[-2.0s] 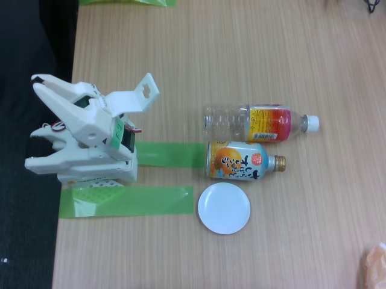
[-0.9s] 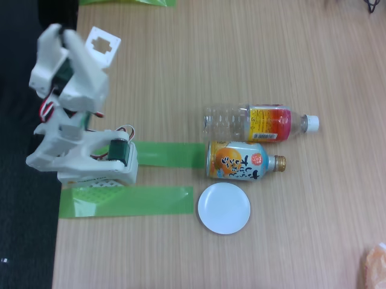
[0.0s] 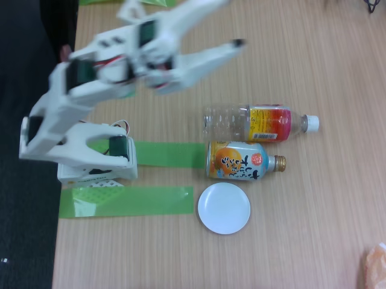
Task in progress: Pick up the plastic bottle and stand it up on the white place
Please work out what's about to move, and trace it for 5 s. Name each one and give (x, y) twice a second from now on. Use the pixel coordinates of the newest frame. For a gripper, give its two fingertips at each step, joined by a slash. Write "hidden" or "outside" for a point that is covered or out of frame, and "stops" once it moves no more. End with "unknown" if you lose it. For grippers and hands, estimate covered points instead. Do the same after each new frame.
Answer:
gripper: (249, 38)/(241, 4) (343, 55)/(344, 25) (343, 78)/(340, 53) (338, 96)/(333, 75) (329, 116)/(324, 97) (309, 128)/(303, 102) (314, 126)/(307, 101) (321, 130)/(314, 105) (316, 134)/(310, 110) (315, 135)/(309, 112) (315, 135)/(311, 120)

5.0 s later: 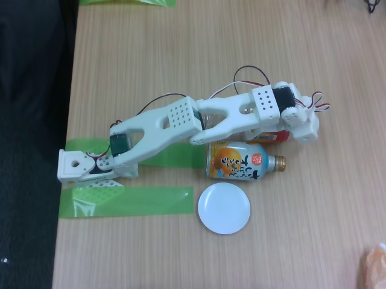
clear plastic bottle with red and yellow label: (259, 125) (259, 123) (259, 125) (260, 128) (261, 128) (261, 128) (261, 128) (261, 130) (250, 125) (241, 121) (232, 118)
orange juice can with gold cap: (243, 161) (243, 161) (243, 164) (244, 166) (244, 166) (244, 166) (244, 166) stops
small white plate: (224, 208) (224, 208) (224, 209) (224, 210) (224, 210) (224, 210) (224, 210) (226, 218) stops
gripper: (315, 135)/(311, 120) (313, 132)/(309, 116) (313, 130)/(309, 119) (315, 130)/(311, 116) (318, 128)/(314, 113) (316, 130)/(313, 115) (314, 132)/(311, 119) (314, 129)/(311, 120) (308, 125)/(305, 115) (325, 106)/(322, 93) (321, 110)/(321, 94)

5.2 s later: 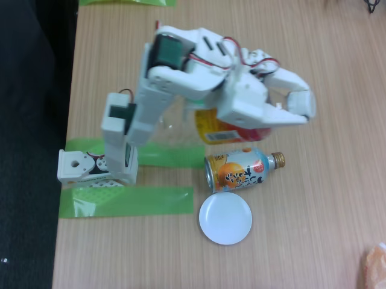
clear plastic bottle with red and yellow label: (228, 116) (204, 120) (227, 149) (242, 189) (238, 190) (234, 191) (230, 197) (224, 207) (229, 198) stops
orange juice can with gold cap: (242, 169) (242, 169) (242, 169) (242, 169) (242, 168) (242, 168) (242, 166) (242, 165) (242, 159) stops
gripper: (309, 115)/(310, 99) (280, 116)/(282, 98) (290, 152)/(293, 135) (290, 198)/(296, 179) (254, 180)/(260, 162) (243, 183)/(249, 165) (236, 201)/(243, 184) (237, 211)/(244, 195) (243, 200)/(249, 184) (240, 190)/(246, 174) (234, 189)/(240, 173)

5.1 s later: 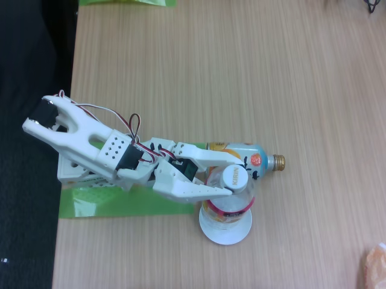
clear plastic bottle with red and yellow label: (228, 199) (229, 199) (230, 199) (233, 200) (236, 202) (235, 206) (236, 210) (242, 210) (240, 210) (240, 207) (239, 204)
gripper: (234, 189)/(240, 173) (238, 189)/(244, 173) (239, 188)/(244, 172) (252, 197)/(257, 181) (253, 197)/(258, 181) (249, 207)/(255, 191) (251, 208)/(257, 193) (264, 210)/(270, 194) (262, 211)/(268, 196) (262, 212)/(267, 196) (262, 211)/(272, 184)

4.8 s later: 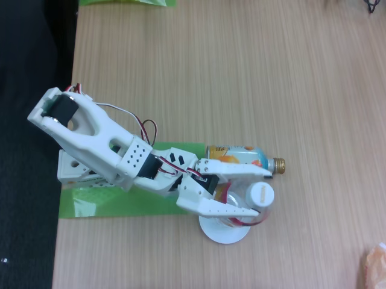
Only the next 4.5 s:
clear plastic bottle with red and yellow label: (241, 205) (237, 203) (234, 200) stops
gripper: (262, 212)/(271, 187) (262, 211)/(272, 184) (261, 211)/(275, 171) (235, 188)/(248, 145) (172, 105)/(172, 57) (157, 73)/(117, 32) (46, 46)/outside outside (4, 70)/(1, 71) (26, 75)/(22, 76)

